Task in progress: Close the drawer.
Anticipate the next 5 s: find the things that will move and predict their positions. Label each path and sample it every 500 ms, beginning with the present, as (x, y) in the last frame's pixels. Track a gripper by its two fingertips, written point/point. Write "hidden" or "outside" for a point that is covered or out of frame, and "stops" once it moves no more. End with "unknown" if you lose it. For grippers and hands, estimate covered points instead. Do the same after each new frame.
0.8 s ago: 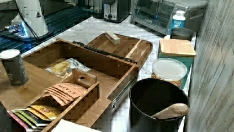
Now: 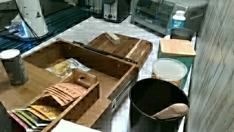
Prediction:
wooden drawer with black handle: (82, 72) (82, 72) (82, 72) (82, 72) (82, 72) (82, 72) (78, 75) (72, 79) (67, 84) (49, 98) (47, 100)
black robot gripper: outside outside (123, 33)/(127, 34) (120, 45)/(123, 46) (117, 50)/(120, 51) (114, 55)/(117, 56) (108, 59)/(111, 60) (102, 62)/(105, 63) (95, 65)/(99, 66) (81, 74)/(85, 75) (78, 75)/(81, 76)

